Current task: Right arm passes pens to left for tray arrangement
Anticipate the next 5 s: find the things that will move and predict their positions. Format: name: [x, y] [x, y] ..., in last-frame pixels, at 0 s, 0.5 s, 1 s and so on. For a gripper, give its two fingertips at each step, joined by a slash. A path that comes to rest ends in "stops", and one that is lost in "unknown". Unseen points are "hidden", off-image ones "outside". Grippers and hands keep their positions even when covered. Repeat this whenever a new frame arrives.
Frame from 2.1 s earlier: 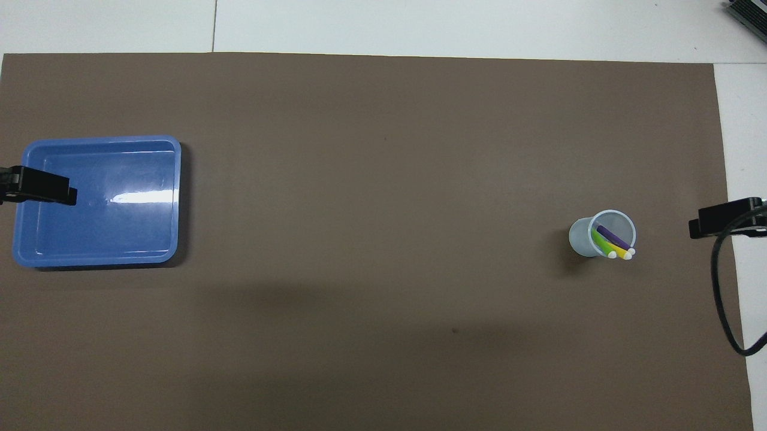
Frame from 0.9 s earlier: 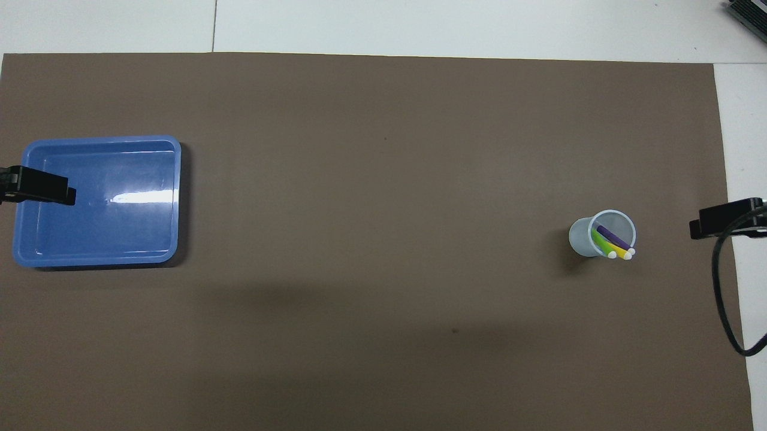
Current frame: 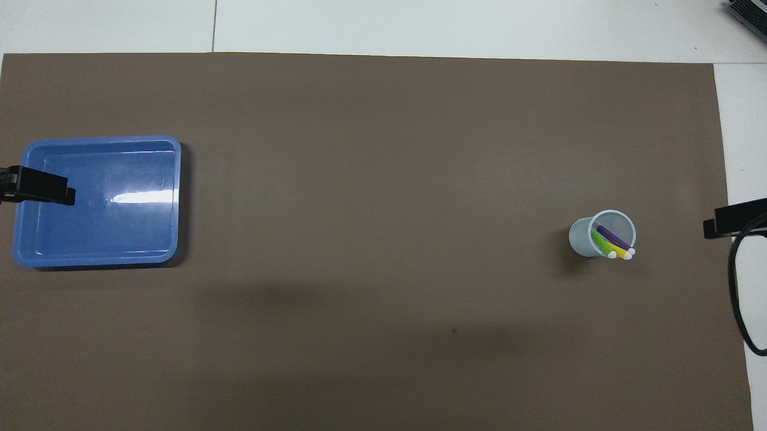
robot's right gripper: outside/[711, 231] [729, 227]/[665, 228] [670, 235]/[614, 237] [641, 239]/[590, 241] [616, 245]/[569, 250] [626, 250]/[580, 255] [623, 250]/[576, 255] [619, 251]/[572, 253] [613, 247]/[567, 249] [610, 251]/[564, 252] [613, 254]/[567, 255]

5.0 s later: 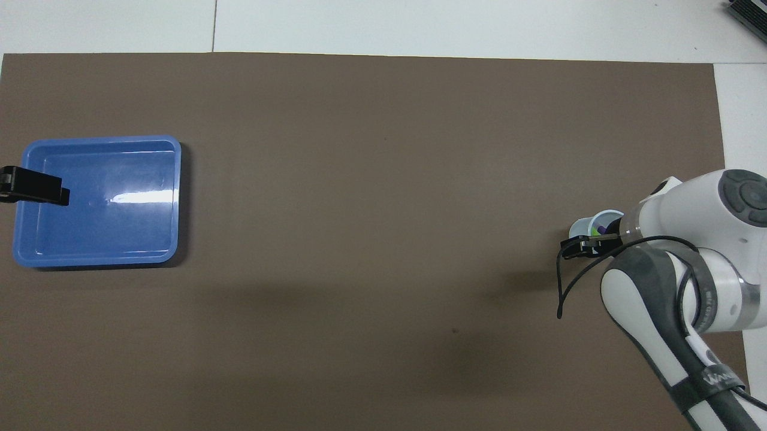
green pen: [600, 242] [600, 242] [600, 242] [600, 242] [600, 242] [600, 242] [600, 242] [600, 242] [600, 242] [603, 241] [614, 234]
robot's right gripper: [612, 254]/[566, 255] [614, 254]/[576, 256] [608, 254]/[584, 256] [606, 249]/[592, 251] [609, 244]/[590, 246] [607, 248]/[591, 250] [607, 247]/[592, 249] [606, 247]/[594, 249] [609, 248]/[600, 249] [616, 250]/[607, 252] [642, 239]/[632, 241]

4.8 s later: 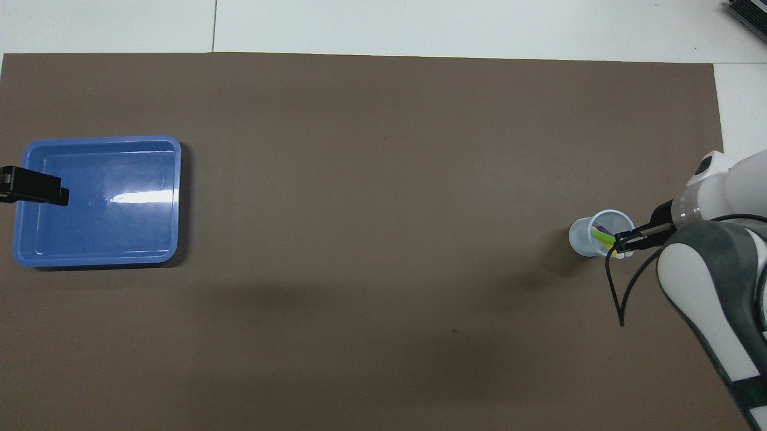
green pen: [606, 238] [623, 228] [592, 225] [537, 231] [475, 252] [445, 261] [385, 258] [336, 263] [304, 265] [293, 260] [270, 261]
robot's left gripper: [59, 196]/outside [59, 196]/outside [59, 196]/outside [50, 185]/outside [55, 188]/outside [89, 201]/[26, 224] [134, 213]/[82, 259] [177, 214]/[147, 275] [206, 210]/[190, 272] [269, 219]/[258, 281] [288, 225]/[278, 287]
robot's right gripper: [629, 245]/[620, 247] [654, 232]/[643, 235] [608, 229]/[598, 230] [530, 247]/[520, 246] [496, 264]/[488, 263] [443, 274]/[434, 273] [387, 272]/[377, 270] [365, 278]/[355, 277] [325, 281]/[314, 279] [298, 281]/[286, 278] [284, 283]/[273, 280]

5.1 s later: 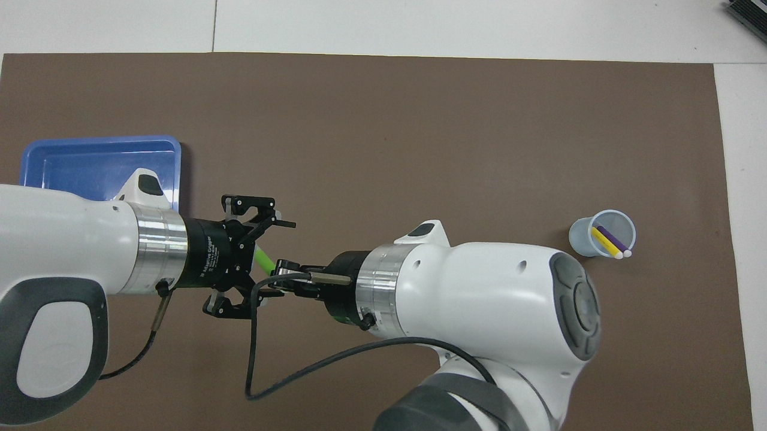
robot's left gripper: [288, 225]/[278, 288] [286, 239]/[269, 294] [285, 247]/[266, 297] [284, 248]/[265, 296] [277, 249]/[262, 287] [276, 250]/[262, 285] [276, 252]/[263, 283] [275, 255]/[265, 280] [273, 261]/[268, 274] stops

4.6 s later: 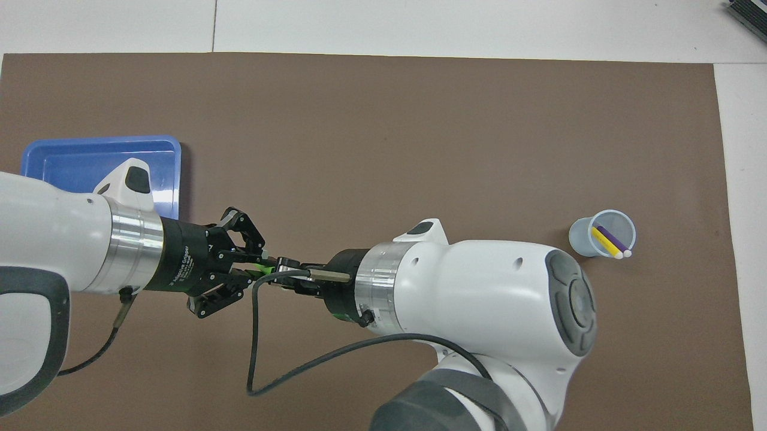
green pen: [264, 266] [260, 268] [257, 271] [234, 270] [179, 253] [117, 239] [76, 234] [64, 224] [74, 205] [89, 189] [107, 185]
robot's left gripper: [273, 262]/[268, 273] [273, 262]/[268, 273] [271, 263]/[266, 274] [240, 262]/[233, 271] [185, 246]/[176, 254] [123, 238]/[113, 243] [71, 235]/[60, 238] [55, 227]/[44, 229] [79, 210]/[69, 211] [94, 190]/[84, 191] [112, 187]/[104, 187]
robot's right gripper: [285, 281]/[273, 278] [298, 283]/[266, 276] [341, 281]/[284, 267] [435, 257]/[378, 255] [548, 221]/[493, 227] [615, 240]/[563, 248] [619, 258]/[570, 266] [633, 258]/[587, 268] [628, 259]/[584, 269] stops

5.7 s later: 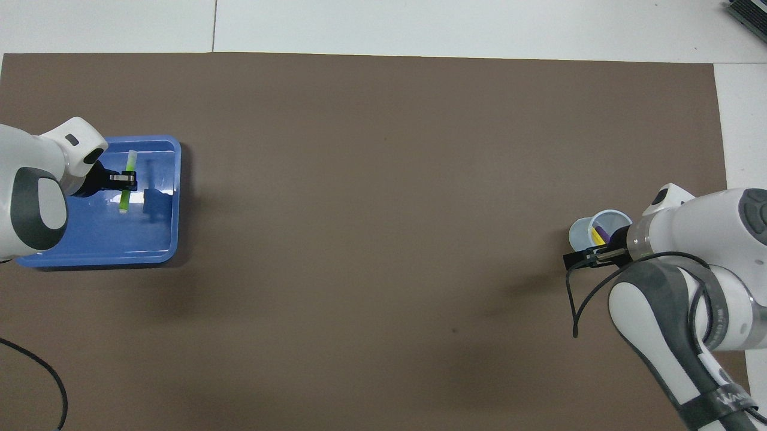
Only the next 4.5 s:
green pen: [128, 182] [138, 183] [139, 185] stops
yellow pen: [602, 242] [604, 242] [604, 242] [604, 242] [604, 242] [604, 241] [604, 238] [608, 236] [593, 237] [534, 237]
robot's left gripper: [132, 184]/[124, 185] [143, 186]/[135, 187] [143, 187]/[135, 188] [143, 187]/[135, 187] [146, 186]/[131, 187] [151, 185]/[124, 186] [151, 185]/[124, 186] [148, 175]/[121, 176] [133, 178]/[99, 178] [119, 187]/[80, 188]
robot's right gripper: [610, 255]/[567, 263] [621, 252]/[583, 260] [614, 254]/[592, 259] [621, 254]/[608, 258] [620, 254]/[608, 257] [619, 254]/[611, 256] [622, 248]/[613, 251] [635, 238]/[626, 242] [632, 238]/[623, 242] [550, 243]/[540, 244]

